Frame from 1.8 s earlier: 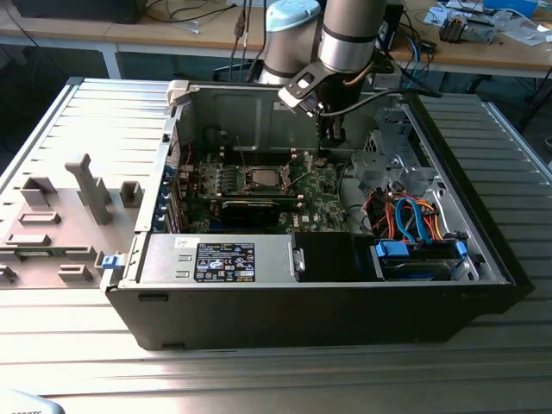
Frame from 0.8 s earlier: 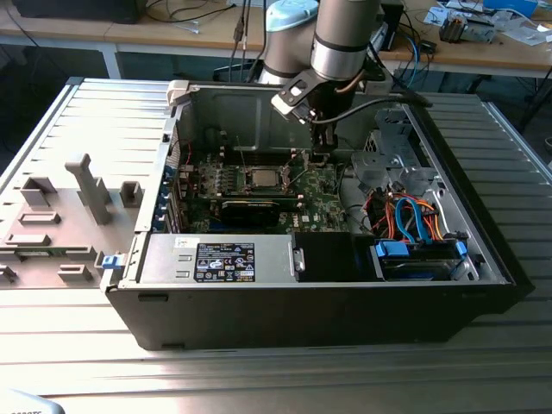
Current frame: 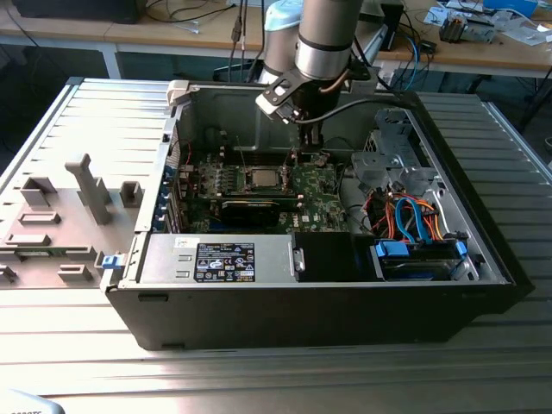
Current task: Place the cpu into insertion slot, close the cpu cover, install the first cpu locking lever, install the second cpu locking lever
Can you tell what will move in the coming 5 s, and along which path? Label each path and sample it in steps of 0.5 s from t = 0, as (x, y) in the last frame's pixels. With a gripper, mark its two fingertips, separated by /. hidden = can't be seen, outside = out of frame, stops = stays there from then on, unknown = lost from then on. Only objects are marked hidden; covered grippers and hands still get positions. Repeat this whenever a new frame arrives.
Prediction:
metal CPU socket cover: (290, 166) (284, 165) (270, 174) (266, 177) stops
gripper: (301, 160)/(301, 160) (294, 160)/(294, 160) (290, 160)/(290, 160) (276, 163)/(276, 163) (264, 169)/(264, 168) (259, 174)/(259, 174) (258, 176)/(258, 176) (258, 177)/(258, 177) (259, 175)/(259, 175) (267, 173)/(267, 172) (269, 163)/(269, 163)

